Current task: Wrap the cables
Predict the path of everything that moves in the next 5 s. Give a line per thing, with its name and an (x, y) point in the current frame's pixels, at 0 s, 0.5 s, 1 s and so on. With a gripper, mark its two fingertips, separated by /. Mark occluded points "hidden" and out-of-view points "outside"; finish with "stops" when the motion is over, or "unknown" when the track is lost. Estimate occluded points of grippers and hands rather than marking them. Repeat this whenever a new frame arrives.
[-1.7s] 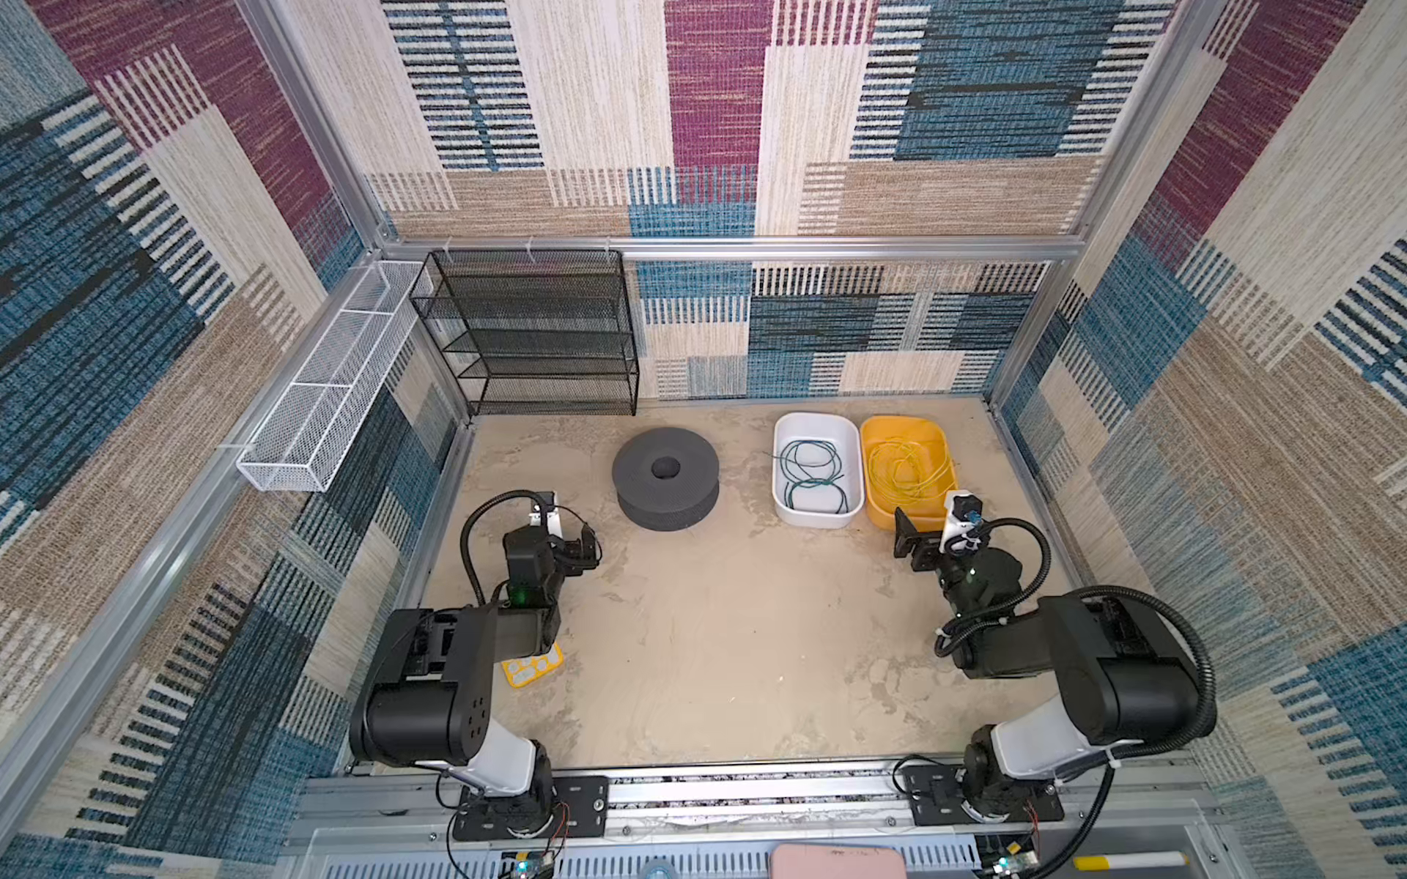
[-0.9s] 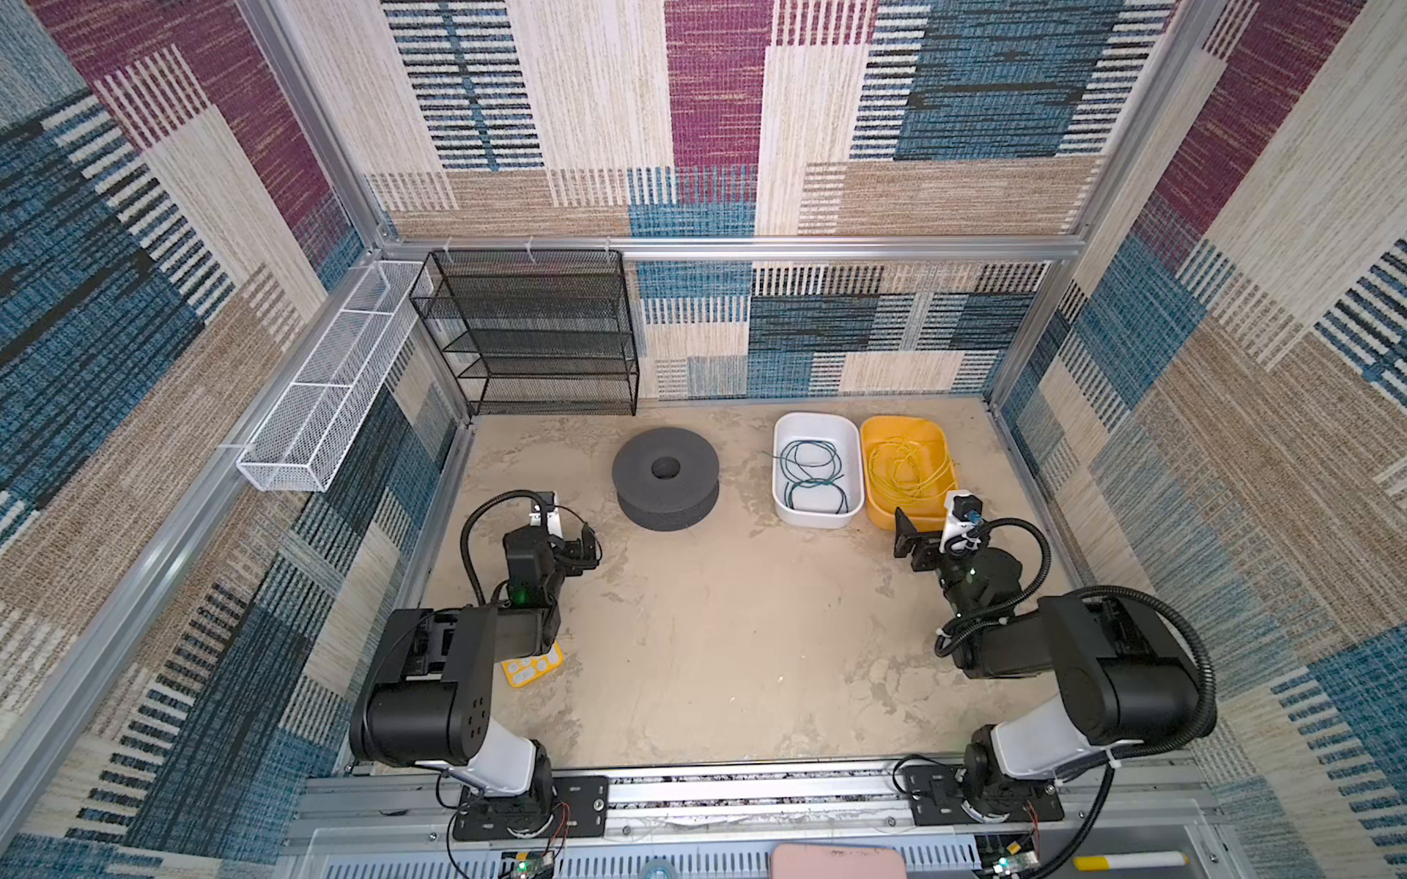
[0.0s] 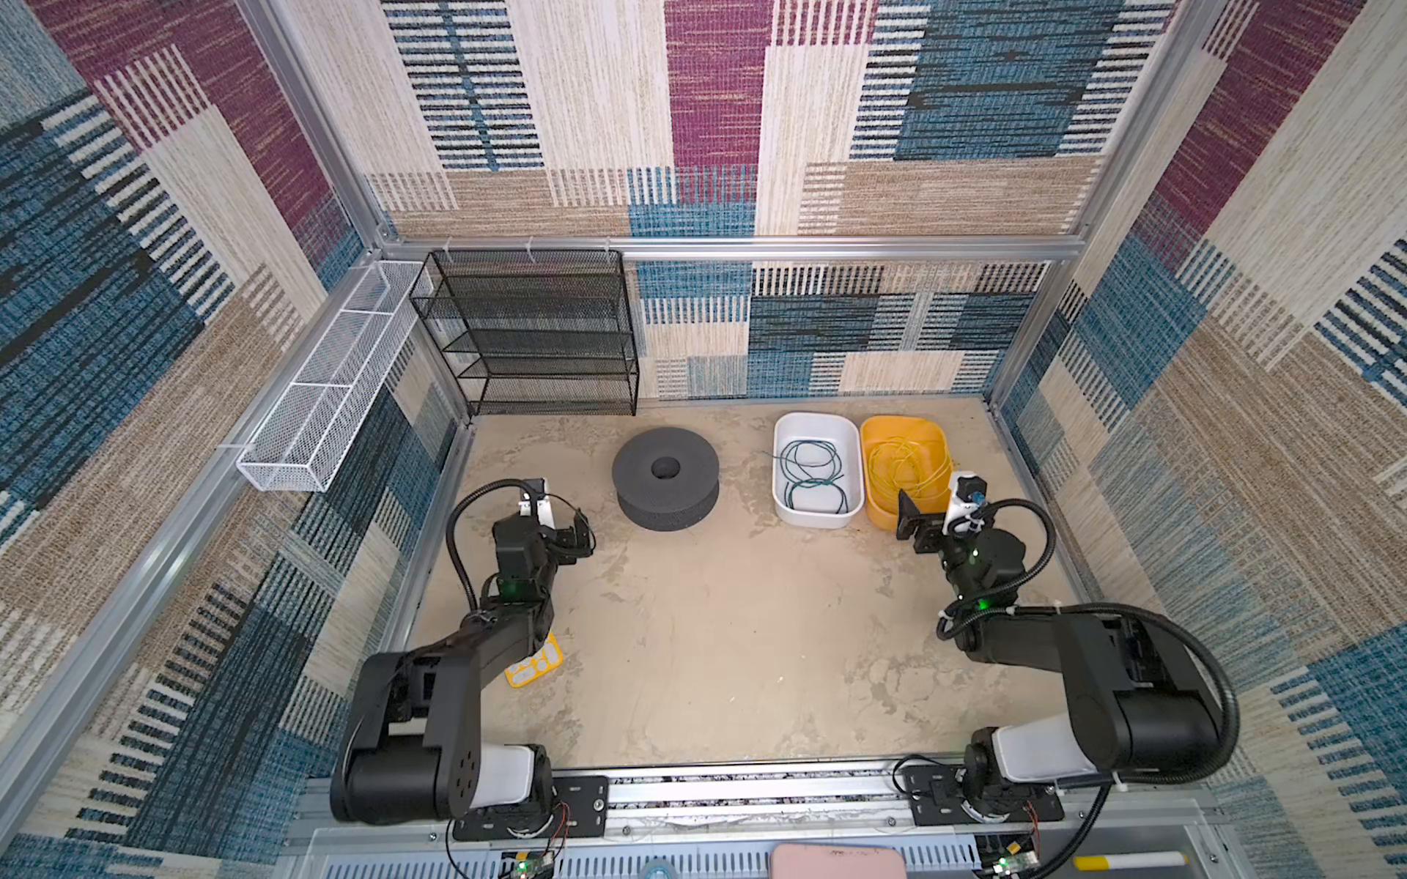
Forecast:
dark grey spool: (666, 477) (666, 477) (666, 477) (666, 477) (666, 477) (666, 477) (666, 477) (666, 477) (666, 483) (701, 530) (736, 577)
robot's left gripper: (522, 516)/(578, 514) (475, 470)/(534, 444) (523, 516)/(567, 488) (601, 531)/(620, 509) (624, 525)/(631, 506) (626, 512)/(631, 497) (627, 492)/(630, 483) (628, 486)/(630, 483) (630, 491)/(630, 490) (650, 549)/(650, 548) (682, 595)/(683, 594)
robot's right gripper: (902, 494)/(958, 491) (906, 391)/(961, 399) (909, 451)/(952, 468) (874, 485)/(904, 495) (864, 491)/(893, 501) (860, 495)/(889, 505) (859, 495)/(887, 505) (859, 495)/(887, 505) (860, 495)/(889, 504) (862, 488)/(890, 496) (866, 480)/(895, 489)

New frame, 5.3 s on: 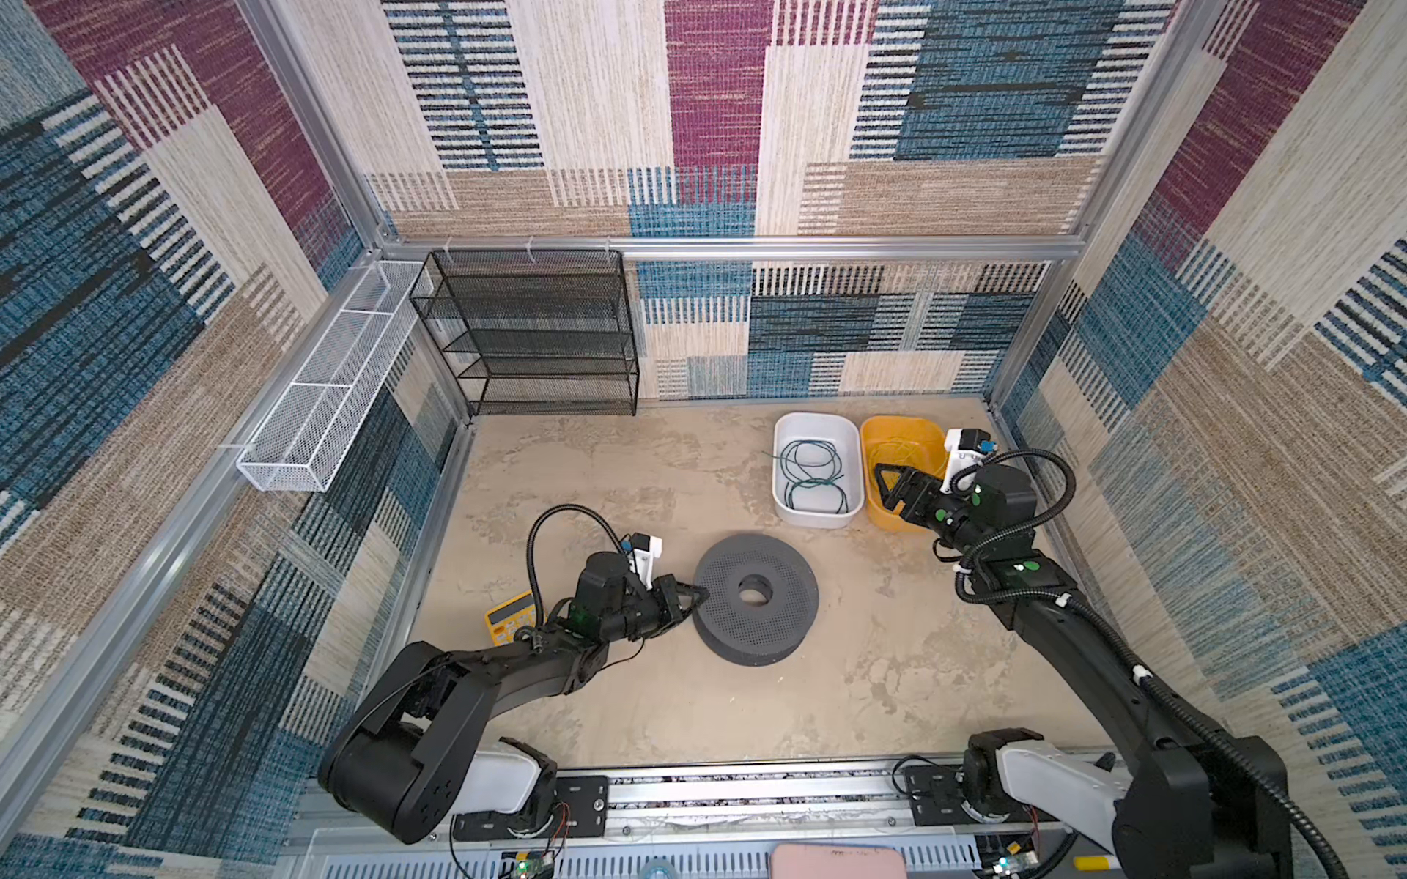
yellow cable: (906, 470) (906, 470) (906, 470) (906, 470) (906, 470) (907, 469) (911, 465) (915, 461) (917, 445) (849, 445) (771, 454)
robot's left gripper: (705, 598)/(706, 597) (707, 616)/(720, 610) (672, 608)/(699, 603) (665, 615)/(692, 612) (670, 619)/(696, 617) (673, 613)/(696, 611) (674, 610)/(698, 608) (680, 604)/(703, 601) (679, 598)/(701, 597) (663, 559)/(687, 559) (694, 501)/(712, 504)
robot's right gripper: (876, 468)/(911, 481) (926, 444)/(964, 467) (948, 442)/(966, 454) (945, 447)/(958, 455) (939, 454)/(944, 456) (949, 436)/(954, 439) (935, 444)/(950, 452) (942, 445)/(944, 446) (951, 422)/(953, 423) (876, 421)/(878, 421) (789, 433)/(790, 433)

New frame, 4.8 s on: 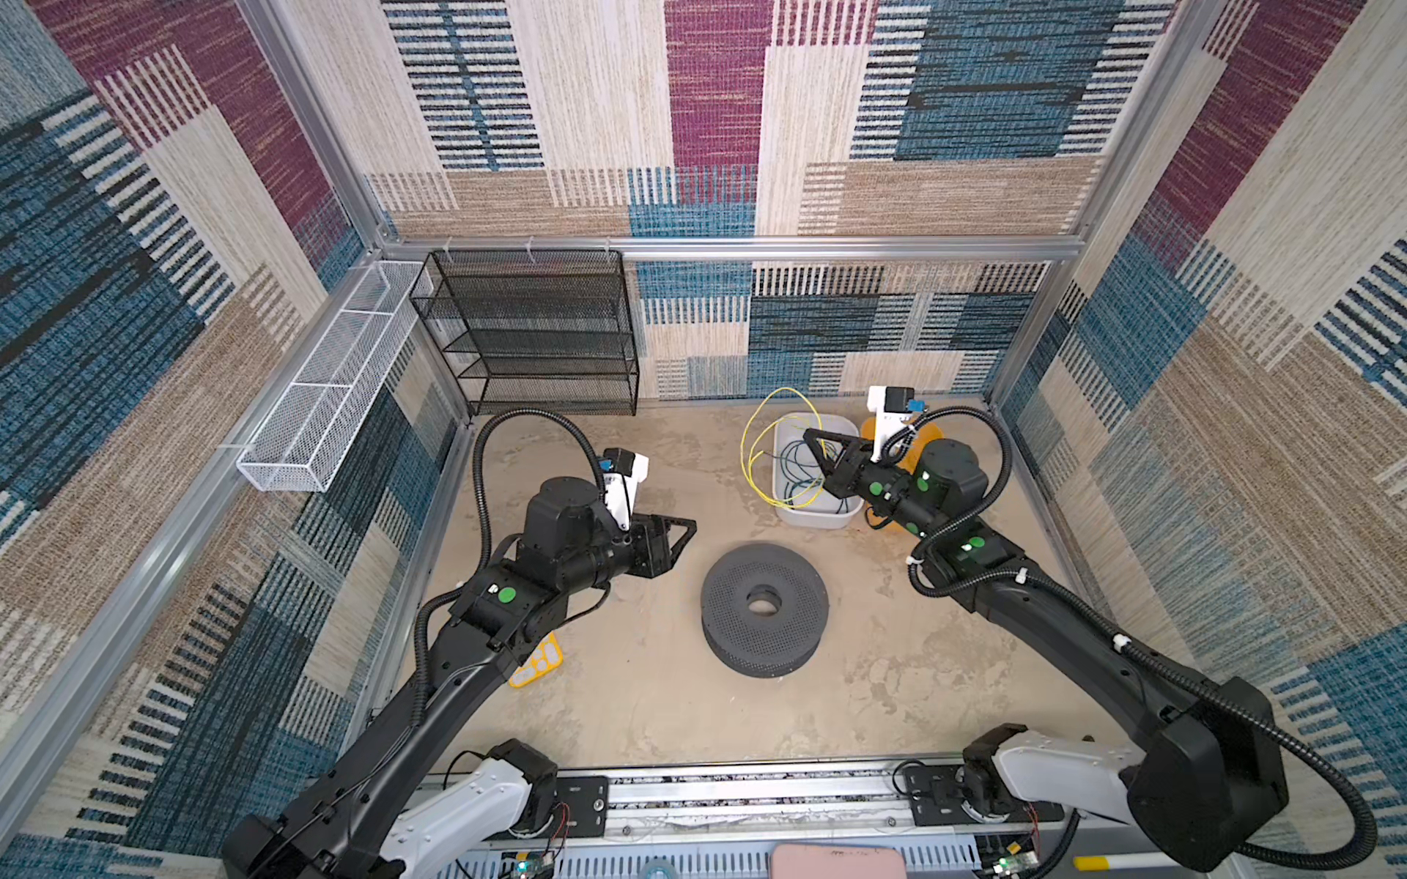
yellow cable: (780, 453) (756, 456) (743, 463) (738, 473) (730, 475) (722, 472) (716, 472) (707, 479) (712, 478) (717, 474) (721, 470)
robot's left gripper: (670, 524)/(695, 527) (712, 483)/(730, 485) (700, 483)/(718, 484) (703, 492)/(704, 492) (689, 497)/(691, 497) (676, 474)/(685, 475) (675, 485)/(696, 488) (683, 488)/(684, 488) (678, 477)/(680, 477) (685, 478)/(686, 478) (694, 476)/(695, 476)
robot's right gripper: (808, 432)/(809, 432) (770, 439)/(771, 438) (762, 443)/(763, 443) (755, 460)/(757, 460) (749, 460)/(750, 460) (740, 458)/(741, 458) (732, 459)/(733, 459) (724, 466)/(725, 466) (724, 464)/(740, 467) (755, 463)/(777, 460) (795, 473)/(809, 477)

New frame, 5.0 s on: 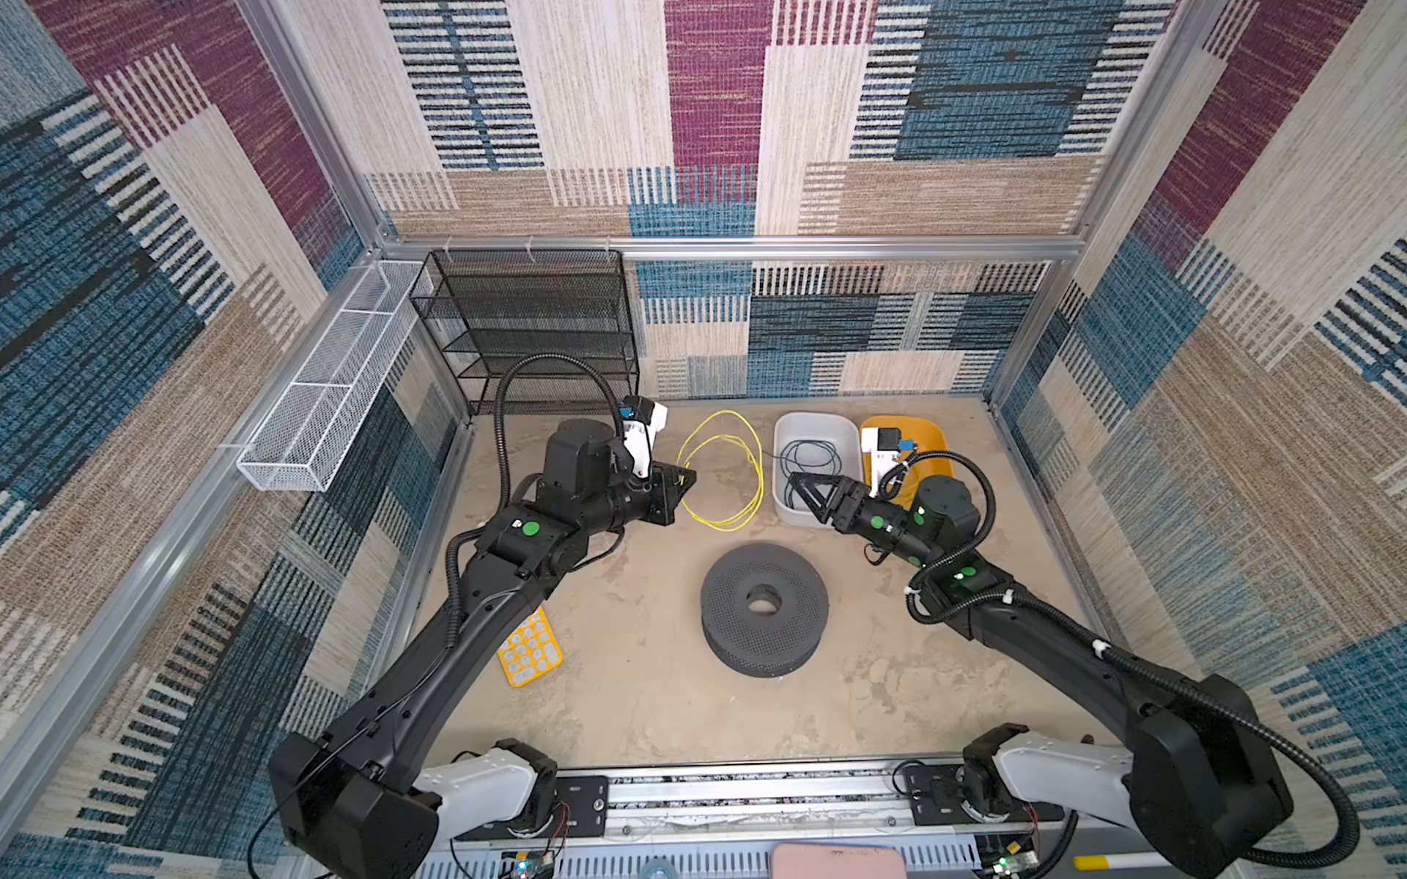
yellow cable: (721, 470) (726, 470) (734, 474) (766, 463) (788, 465) (788, 491) (793, 491) (794, 481) (821, 492) (821, 490) (829, 517)
robot's left gripper: (694, 476)/(695, 476) (698, 480)/(700, 480) (700, 482)/(701, 482) (639, 476)/(640, 476) (506, 514)/(507, 514) (452, 532)/(454, 531) (508, 530)/(509, 529) (518, 526)/(519, 525) (506, 511)/(534, 484) (578, 464)/(615, 451) (753, 442)/(800, 455)
robot's right gripper: (792, 476)/(805, 480) (764, 491)/(773, 495) (767, 480)/(768, 481) (892, 412)/(893, 413) (994, 438)/(995, 440) (1043, 465)/(1043, 466) (1024, 456)/(1025, 458) (1024, 444)/(1024, 446) (1005, 432)/(1006, 433) (977, 424)/(977, 426) (950, 424)/(951, 425)

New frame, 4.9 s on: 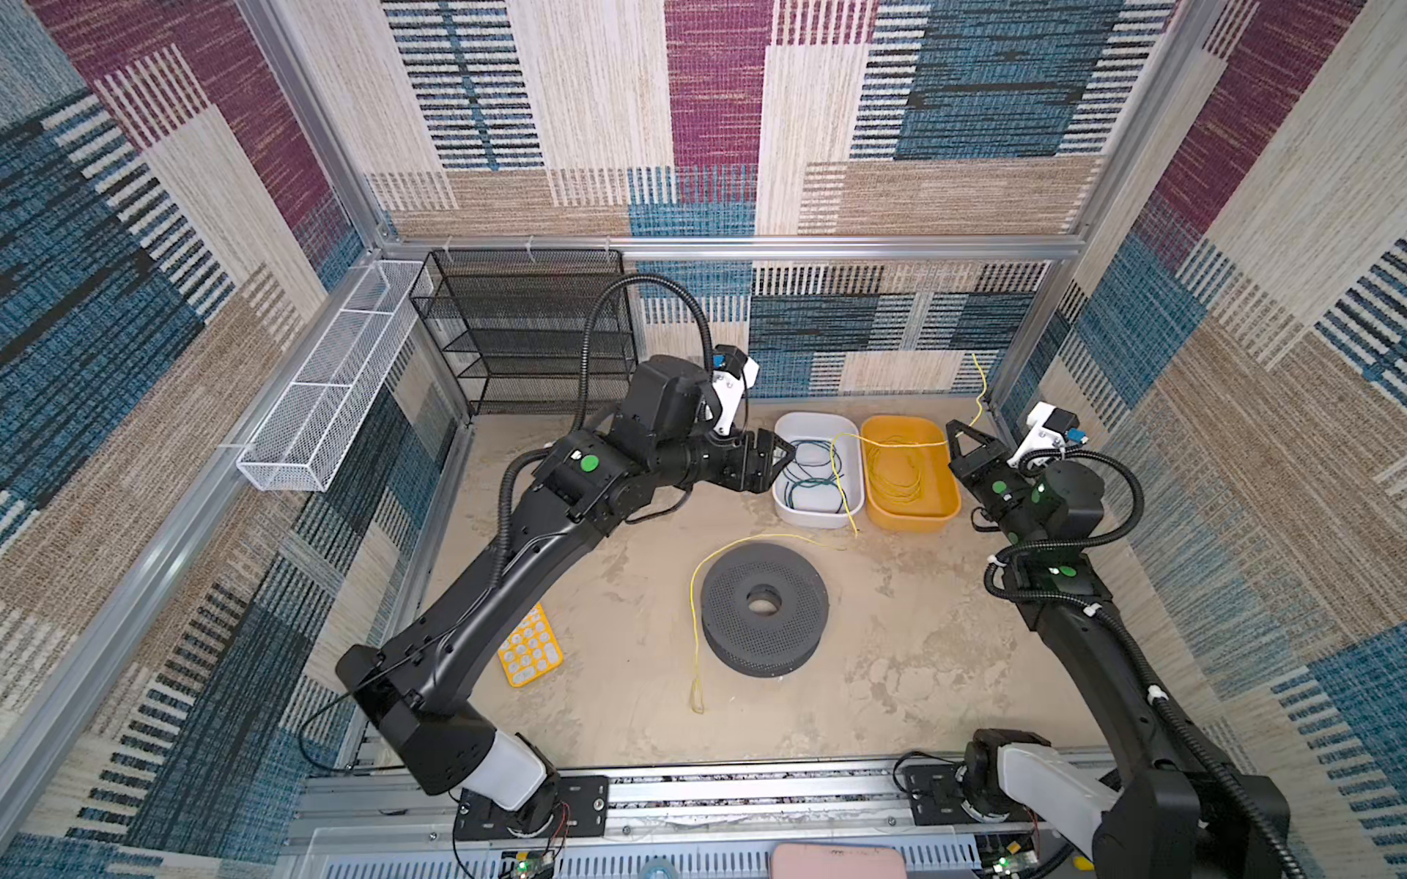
yellow cable: (831, 516) (815, 523) (787, 496) (745, 476) (706, 473) (695, 461) (694, 455) (698, 462) (703, 462) (709, 458) (714, 452)
robot's left gripper: (743, 439)/(789, 451) (795, 469)/(837, 482) (817, 492)/(820, 493) (771, 490)/(772, 491) (728, 497)/(729, 498) (693, 506)/(694, 507) (686, 504)/(688, 505) (687, 508)/(688, 509) (685, 507)/(687, 508) (661, 495)/(694, 523) (667, 447)/(706, 478)
robot's right gripper: (951, 423)/(952, 424) (935, 427)/(935, 428) (912, 427)/(913, 428) (880, 429)/(881, 429) (846, 425)/(847, 426) (825, 418)/(826, 419) (838, 382)/(839, 382) (845, 373)/(845, 373) (848, 381)/(848, 382) (865, 378)/(866, 379) (871, 377)/(872, 378)

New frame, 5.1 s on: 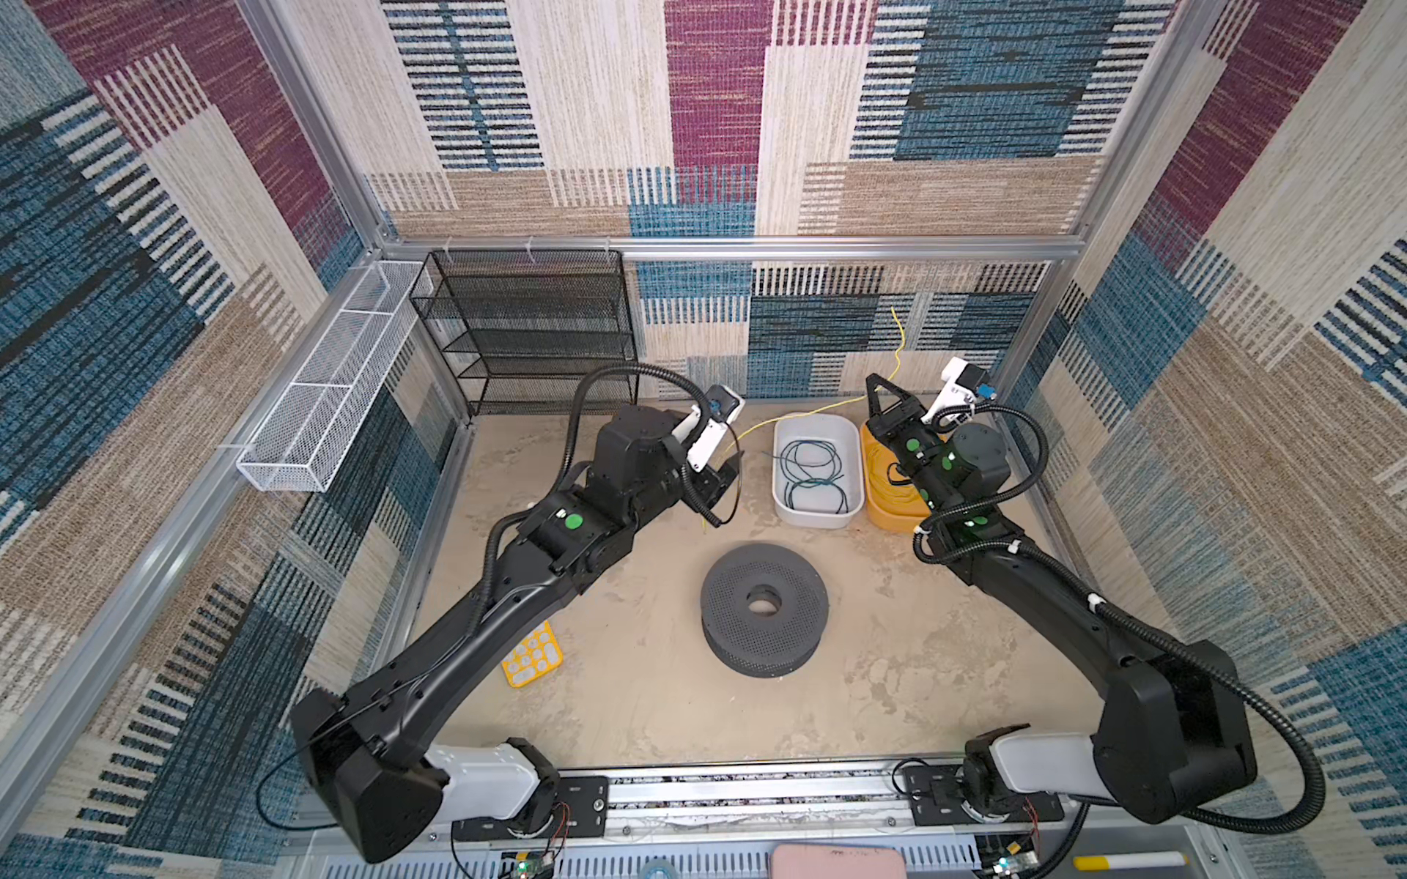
yellow cable: (714, 450) (708, 483) (703, 488) (731, 490) (732, 497) (732, 500) (732, 501) (732, 504) (732, 510) stops
robot's left gripper: (700, 420)/(738, 453) (788, 406)/(818, 443) (826, 420)/(836, 435) (827, 441)/(828, 442) (813, 459)/(814, 460) (791, 461)/(791, 462) (788, 467)/(788, 468) stops
robot's right gripper: (870, 377)/(870, 378) (859, 397)/(860, 398) (858, 398)/(859, 399) (853, 404)/(856, 407) (872, 387)/(887, 391) (855, 363)/(881, 364) (839, 378)/(856, 377) (858, 379)/(860, 379) (888, 378)/(889, 379) (890, 379)/(892, 380) (879, 387)/(880, 387)

